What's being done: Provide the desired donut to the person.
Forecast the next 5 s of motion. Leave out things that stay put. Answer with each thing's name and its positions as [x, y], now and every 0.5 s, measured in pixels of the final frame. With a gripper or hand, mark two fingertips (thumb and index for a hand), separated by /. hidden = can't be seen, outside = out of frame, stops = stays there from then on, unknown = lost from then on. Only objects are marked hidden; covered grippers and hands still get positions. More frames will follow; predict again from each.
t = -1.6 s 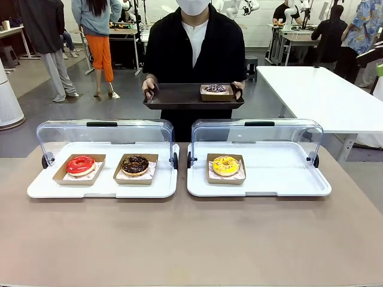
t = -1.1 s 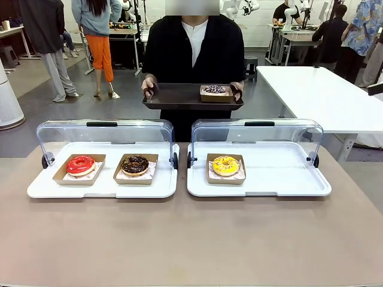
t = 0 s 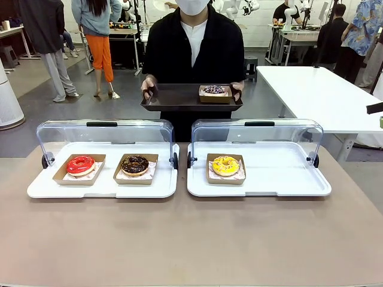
dark serving tray with handles: [191, 97] [194, 93] [196, 90] [198, 89] [195, 86] [192, 85] [192, 86] [193, 86] [194, 86] [194, 87] [192, 88]
chocolate donut with pastel sprinkles in paper box: [215, 93] [217, 90] [220, 87] [221, 86] [218, 83] [215, 82] [216, 83] stops
hand on the left: [152, 87]/[148, 97] [140, 75]/[137, 90] [113, 75]/[110, 92] [84, 88]/[77, 103] [82, 93]/[75, 108] [78, 95]/[72, 109] [80, 95]/[74, 109] [81, 94]/[75, 108] [83, 92]/[78, 107] [81, 91]/[75, 106] [79, 94]/[74, 109]
hand on the right: [231, 84]/[236, 99] [234, 82]/[238, 96] [237, 81]/[240, 94] [238, 80]/[242, 94] [236, 77]/[239, 91] [233, 74]/[236, 88] [233, 75]/[237, 89] [235, 74]/[238, 89] stops
robot's left gripper: outside outside outside outside outside outside outside outside [5, 138]/[26, 117] [24, 176]/[44, 154] [32, 185]/[50, 164]

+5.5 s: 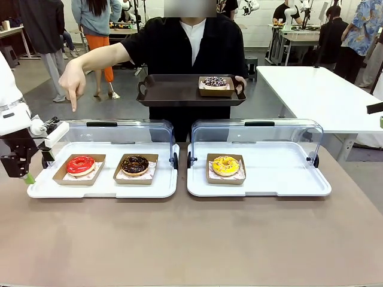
robot's left gripper: [32, 184]/[50, 163] [32, 184]/[50, 163] [32, 184]/[50, 163] [45, 190]/[63, 170] [52, 190]/[66, 170] [53, 189]/[66, 170] [51, 189]/[64, 170] [47, 193]/[60, 175] [52, 191]/[61, 178] [56, 189]/[58, 185] [57, 187]/[57, 187]

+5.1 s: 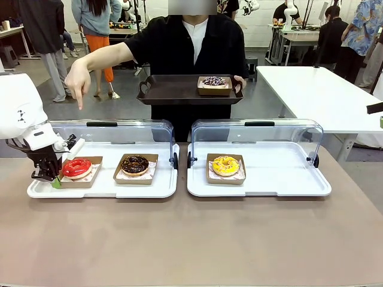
red glazed donut in paper box: [77, 172] [76, 171] [57, 164] [46, 145] [45, 139] [46, 137] [47, 135] [47, 135] [47, 135] [39, 114] [52, 75]
dark serving tray with handles: [190, 90] [190, 90] [192, 91] [191, 93] [189, 93] [186, 92] [184, 93] [181, 101] [178, 109] stops
chocolate donut with pastel sprinkles in paper box: [214, 85] [214, 85] [215, 86] [215, 88] [214, 88] [212, 87] [211, 88] [211, 96] [211, 104] stops
hand on the left: [84, 94]/[81, 109] [84, 94]/[81, 109] [92, 81]/[87, 91] [128, 79]/[127, 92] [137, 79]/[135, 91] [139, 79]/[135, 90] [139, 81]/[134, 91] [134, 87]/[128, 97] [129, 93]/[123, 103] stops
hand on the right: [234, 77]/[238, 91] [234, 77]/[238, 91] [235, 77]/[239, 92] [234, 79]/[238, 94] [234, 79]/[237, 94] [234, 78]/[236, 94] [234, 79]/[236, 95] [234, 85]/[237, 102] [234, 91]/[239, 110] [232, 93]/[239, 112] [230, 93]/[238, 112]
robot's left gripper: [57, 187]/[57, 187] [55, 184]/[55, 184] [30, 174]/[30, 173] [6, 157]/[6, 157] [12, 143]/[12, 143] [11, 143]/[12, 143] [12, 143]/[12, 143] [12, 143]/[12, 143] [12, 143]/[12, 143] [3, 125]/[3, 124] [12, 80]/[12, 80]

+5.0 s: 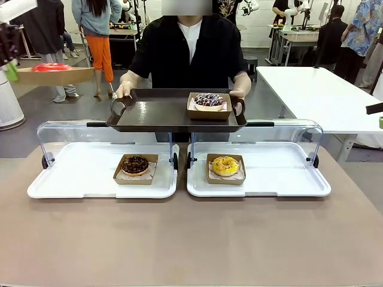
red glazed donut in paper box: [52, 75] [90, 87] [129, 99] [142, 104] [145, 103] [145, 104] [144, 105] [144, 105] [143, 105] [143, 105] [149, 97]
dark serving tray with handles: [177, 110] [176, 110] [175, 109] [175, 109] [174, 110] [173, 110] [172, 110] [172, 110] [172, 110] [172, 109] [177, 102]
hand on the left: [127, 94]/[121, 104] [127, 94]/[121, 104] [126, 93]/[120, 103] [126, 93]/[120, 103] [126, 93]/[120, 104] [125, 94]/[119, 104] [124, 94]/[118, 104] [123, 94]/[117, 103] [123, 94]/[116, 103] [122, 94]/[116, 102] [128, 87]/[121, 95]
hand on the right: [230, 93]/[238, 112] [230, 93]/[237, 112] [229, 93]/[236, 112] [228, 93]/[236, 111] [228, 93]/[235, 112] [227, 93]/[234, 112] [226, 93]/[234, 112] [225, 93]/[233, 111] [225, 93]/[232, 111] [224, 92]/[232, 110] [227, 89]/[234, 104]
robot's left gripper: [12, 80]/[12, 80] [73, 84]/[73, 84] [109, 101]/[110, 101] [120, 108]/[120, 108] [125, 107]/[125, 107] [121, 110]/[130, 99] [120, 110]/[129, 98] [116, 108]/[129, 94] [108, 104]/[122, 90] [53, 99]/[73, 84] [20, 107]/[43, 91]

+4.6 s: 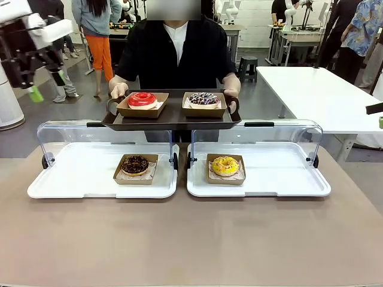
red glazed donut in paper box: [142, 105] [150, 95] [177, 90] [228, 92] [270, 91] [305, 94] [326, 101] [331, 105] stops
dark serving tray with handles: [172, 109] [179, 100] [204, 94] [248, 94] [280, 89] [306, 90] [324, 97] [327, 101] stops
chocolate donut with pastel sprinkles in paper box: [204, 104] [208, 96] [229, 88] [264, 85] [284, 80] [300, 81] [312, 88] [315, 92] stops
hand on the left: [122, 94]/[116, 102] [129, 85]/[123, 93] [155, 83]/[151, 91] [201, 89]/[205, 99] [250, 92]/[256, 100] [294, 100]/[295, 106] [323, 110]/[316, 116] [329, 114]/[323, 119] stops
hand on the right: [224, 92]/[232, 110] [227, 88]/[235, 103] [242, 75]/[251, 91] [257, 74]/[267, 80] [269, 71]/[270, 77] [283, 76]/[275, 82] [295, 84]/[287, 88] [298, 87]/[291, 91] stops
robot's left gripper: [42, 101]/[64, 86] [17, 108]/[40, 91] [20, 109]/[44, 92] [20, 109]/[44, 92] [20, 109]/[44, 92] [10, 103]/[35, 88] outside/[1, 89] outside outside stops

